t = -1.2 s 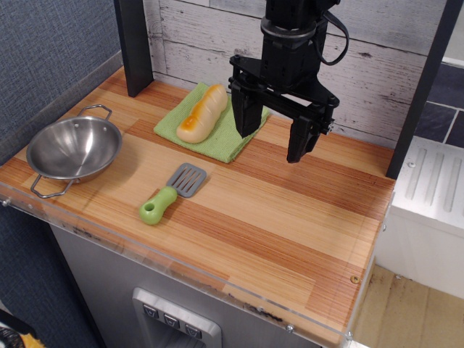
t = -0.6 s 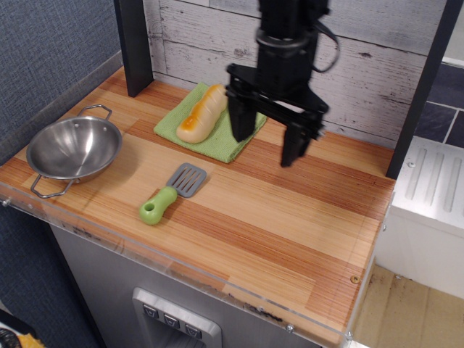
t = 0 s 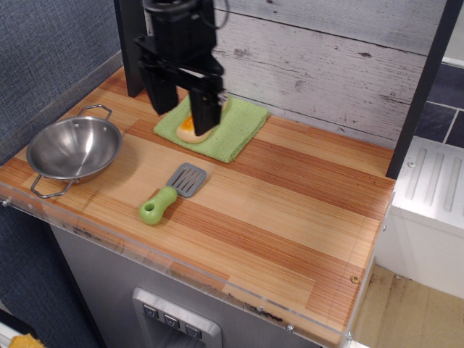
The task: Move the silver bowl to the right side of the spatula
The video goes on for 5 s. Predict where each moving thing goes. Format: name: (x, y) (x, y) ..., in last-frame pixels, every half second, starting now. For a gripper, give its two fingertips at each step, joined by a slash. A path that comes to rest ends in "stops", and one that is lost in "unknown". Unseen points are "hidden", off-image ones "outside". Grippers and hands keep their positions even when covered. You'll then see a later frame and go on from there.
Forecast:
silver bowl with handles: (74, 149) (74, 149) (74, 149) (84, 156) (95, 162) (96, 162) (96, 162) (92, 158) (86, 152) (89, 140) (187, 166)
black robot gripper: (164, 112)/(203, 134) (116, 117)/(155, 138) (72, 130)/(112, 147) (72, 149)/(111, 164) (80, 143)/(119, 159) (95, 145)/(133, 162) (108, 164)/(145, 183) (106, 168)/(133, 183) (106, 165)/(117, 173) (107, 139)/(119, 145) (208, 170)/(220, 176)

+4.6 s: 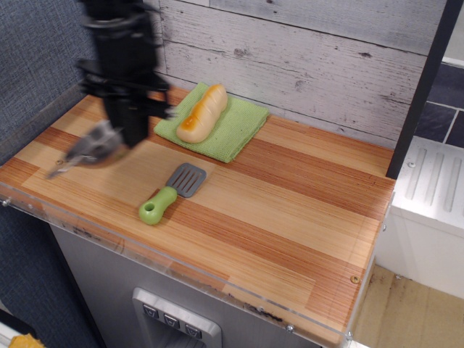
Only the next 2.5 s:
silver bowl with handles: (104, 141) (208, 172) (265, 191) (270, 194) (274, 196) (279, 199)
black robot gripper: (121, 140)/(133, 146) (229, 177)/(241, 184) (291, 204)/(304, 211) (243, 169)/(268, 176) (195, 133)/(232, 141) (147, 98)/(196, 106)

